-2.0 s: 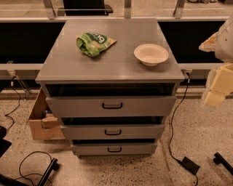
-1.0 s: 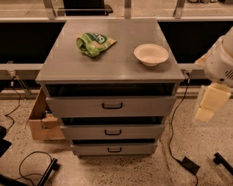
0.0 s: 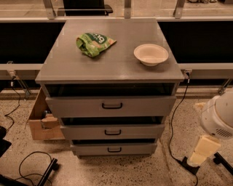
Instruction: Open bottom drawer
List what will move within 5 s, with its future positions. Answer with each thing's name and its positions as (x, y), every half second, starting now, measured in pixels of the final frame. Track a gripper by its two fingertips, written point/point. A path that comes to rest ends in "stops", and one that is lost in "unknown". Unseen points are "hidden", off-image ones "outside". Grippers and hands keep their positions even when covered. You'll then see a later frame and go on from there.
white robot gripper with yellow fingers: (195, 106)/(192, 166) (182, 114)/(180, 173) (170, 123)/(168, 179) (152, 140)/(153, 185) (145, 146)/(147, 185) (139, 149)/(139, 185) (132, 153)/(132, 185) (133, 149)/(133, 184) (135, 148)/(135, 181) (135, 149)/(135, 182) (136, 151)/(136, 182)

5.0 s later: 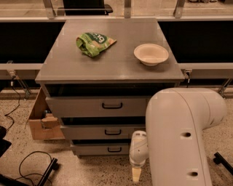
white robot gripper with yellow fingers: (136, 151)/(136, 182) (135, 150)/(135, 180) (135, 148)/(135, 177) (135, 146)/(135, 174) (134, 144)/(134, 170) (134, 143)/(133, 167) (134, 142)/(134, 165) (135, 144)/(135, 160) (135, 146)/(135, 158) (136, 148)/(136, 158) (136, 149)/(136, 159)

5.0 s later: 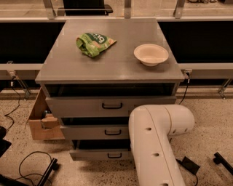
grey drawer with black handle: (114, 151) (114, 152) (114, 151) (114, 153) (114, 157) (114, 159) (114, 159) (114, 159) (114, 158) (114, 159) (114, 162)
white robot gripper with yellow fingers: (136, 149)/(136, 159) (136, 150)/(136, 162) (135, 147)/(135, 168) (134, 149)/(133, 172) (134, 159)/(133, 173) (133, 166)/(133, 174) (133, 165)/(133, 174) (133, 164)/(132, 175) (132, 161)/(130, 180) (132, 162)/(130, 184) (133, 170)/(132, 185)

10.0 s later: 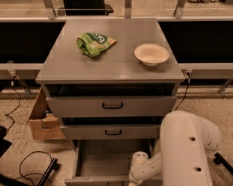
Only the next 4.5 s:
white robot gripper with yellow fingers: (133, 174)/(131, 185) (130, 176)/(129, 185) (126, 182)/(126, 185) (125, 184)/(124, 185) (125, 184)/(124, 185) (125, 182)/(124, 185) (125, 179)/(123, 185) (126, 173)/(125, 185) (133, 168)/(132, 185) (149, 174)/(147, 185)

